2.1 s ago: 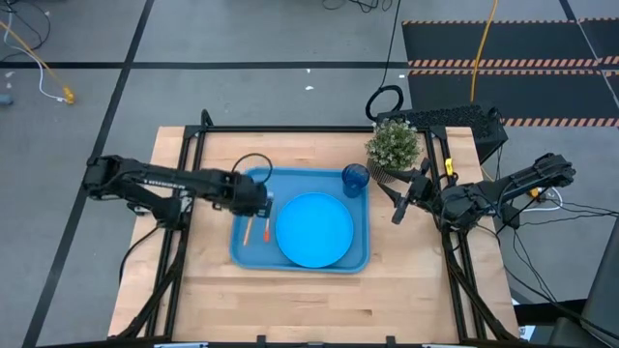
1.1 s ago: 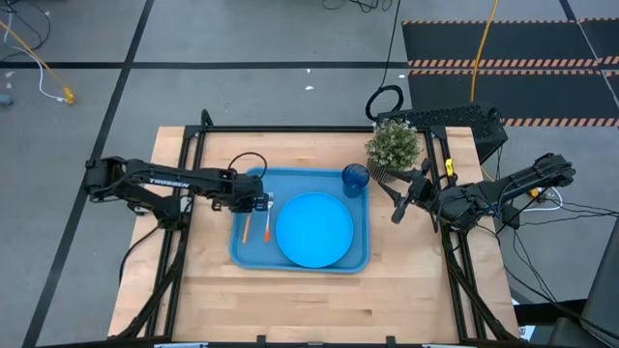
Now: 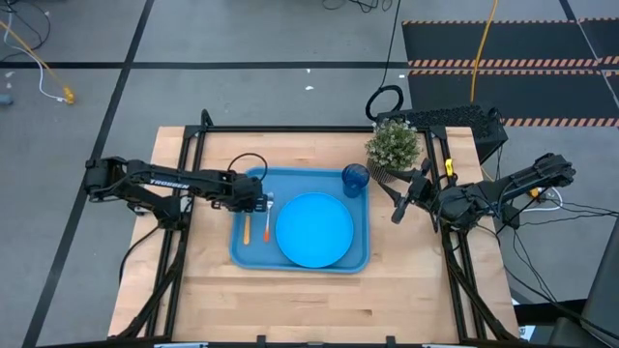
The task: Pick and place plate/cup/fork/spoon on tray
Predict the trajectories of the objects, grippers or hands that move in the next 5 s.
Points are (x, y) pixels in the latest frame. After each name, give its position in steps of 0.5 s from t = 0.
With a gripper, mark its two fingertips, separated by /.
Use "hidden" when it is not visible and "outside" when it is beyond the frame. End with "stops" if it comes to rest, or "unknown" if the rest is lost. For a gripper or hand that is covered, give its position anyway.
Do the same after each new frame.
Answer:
spoon with orange handle: (248, 216) (248, 216) (245, 216) (251, 216) (254, 216) stops
robot's left gripper: (248, 207)/(252, 207) (244, 210)/(249, 210) (245, 211)/(250, 211) (251, 211)/(256, 211) (256, 211)/(260, 211) (257, 212)/(261, 212) (261, 211)/(265, 212) (258, 208)/(263, 209) (258, 211)/(263, 211) stops

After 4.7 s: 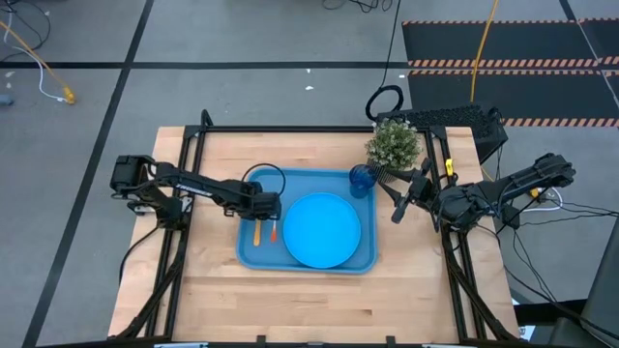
robot's left gripper: (258, 213)/(263, 214) (258, 213)/(263, 214) (260, 209)/(264, 210) (259, 195)/(263, 198) (251, 190)/(254, 193) (256, 206)/(257, 209) (253, 205)/(254, 209) (246, 205)/(248, 208) (237, 205)/(240, 208) (238, 211)/(241, 214) (241, 214)/(243, 217)
robot's right gripper: (380, 181)/(387, 170) (380, 181)/(387, 170) (380, 181)/(387, 170) (380, 183)/(386, 173) (387, 194)/(395, 186) (375, 216)/(382, 210) (387, 222)/(396, 217) (380, 223)/(388, 220) (374, 222)/(382, 218) (367, 223)/(375, 219) (366, 225)/(373, 221)

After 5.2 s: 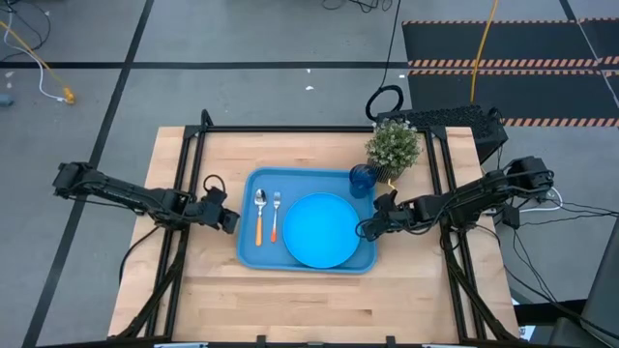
robot's left gripper: (237, 214)/(240, 217) (239, 213)/(242, 216) (241, 214)/(248, 219) (246, 219)/(252, 223) (246, 226)/(250, 230) (244, 228)/(249, 232) (243, 228)/(248, 232) (244, 228)/(248, 232) (243, 229)/(248, 233) stops

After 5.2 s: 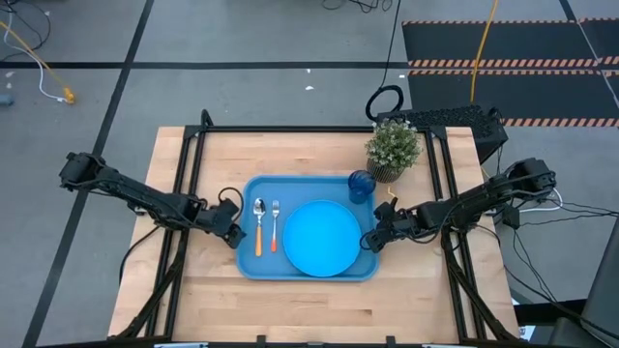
robot's left gripper: (235, 229)/(243, 236) (236, 226)/(243, 234) (241, 226)/(248, 234) (239, 232)/(246, 240) (240, 232)/(246, 241) (249, 203)/(253, 217) (253, 195)/(254, 211) (243, 194)/(243, 195) (240, 200)/(240, 200) (244, 202)/(244, 202) (247, 203)/(247, 203)
robot's right gripper: (367, 237)/(378, 228) (369, 235)/(381, 226) (374, 231)/(385, 222) (373, 231)/(385, 222) (371, 233)/(381, 222) (373, 224)/(379, 210) (382, 206)/(385, 187) (387, 199)/(388, 194) (392, 197)/(392, 197) (396, 203)/(396, 203) (392, 208)/(392, 208)

